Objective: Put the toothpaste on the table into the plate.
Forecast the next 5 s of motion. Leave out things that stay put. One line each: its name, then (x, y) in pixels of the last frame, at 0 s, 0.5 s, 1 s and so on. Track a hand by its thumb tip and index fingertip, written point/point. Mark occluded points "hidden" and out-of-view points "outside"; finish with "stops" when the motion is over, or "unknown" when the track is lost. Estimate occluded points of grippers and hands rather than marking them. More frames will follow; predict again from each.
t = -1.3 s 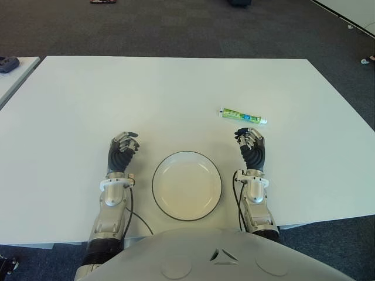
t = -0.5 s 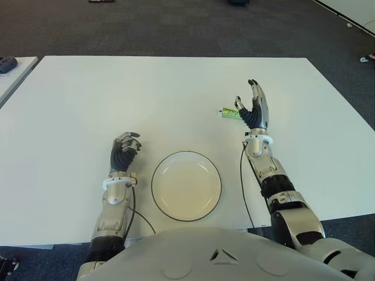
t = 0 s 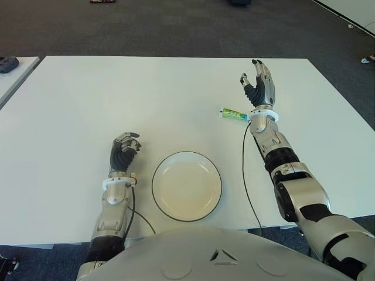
left robot hand: (133, 140)/(139, 136) (132, 140)/(139, 136) (132, 140)/(139, 136) (131, 140)/(138, 136) (132, 140)/(139, 135) (131, 140)/(138, 136) (129, 142)/(136, 137) (128, 144)/(134, 139) (126, 145)/(133, 140) (124, 145)/(130, 140) (123, 144)/(129, 138)
right robot hand: (244, 73)/(253, 60) (243, 82)/(251, 70) (242, 91)/(249, 80) (242, 101)/(246, 92) (243, 111)/(247, 102) (244, 120)/(248, 110) (245, 124)/(248, 112) (244, 124)/(248, 109) (243, 124)/(248, 106) (246, 122)/(249, 109) (247, 121)/(249, 111)

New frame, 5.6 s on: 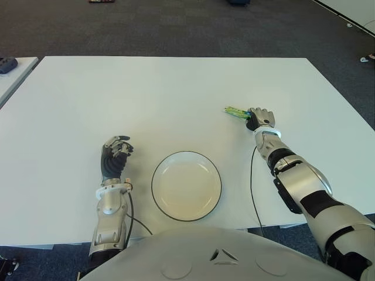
green toothpaste tube: (246, 115) (243, 109) (235, 98) (220, 83) (195, 81) (178, 118) (171, 152) (175, 161) (179, 170) (186, 177) (190, 182)
right robot hand: (246, 121)/(248, 111) (242, 116)/(247, 105) (235, 105)/(240, 93) (223, 91)/(227, 80) (204, 89)/(206, 78) (188, 119)/(184, 110) (184, 152)/(175, 142) (186, 159)/(177, 150) (189, 166)/(179, 157) (193, 169)/(175, 152) (194, 166)/(171, 147)

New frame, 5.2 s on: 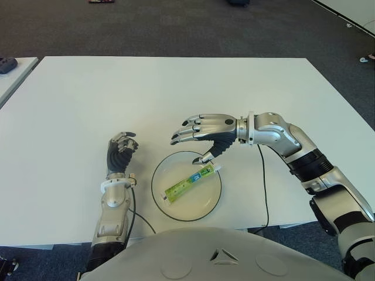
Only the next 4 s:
right robot hand: (193, 162)/(171, 143) (189, 130)/(167, 116) (197, 115)/(183, 103) (209, 104)/(204, 95) (223, 100)/(216, 97) (242, 120)/(233, 117) (241, 128)/(233, 122) (241, 131)/(233, 126) (238, 132)/(230, 128)

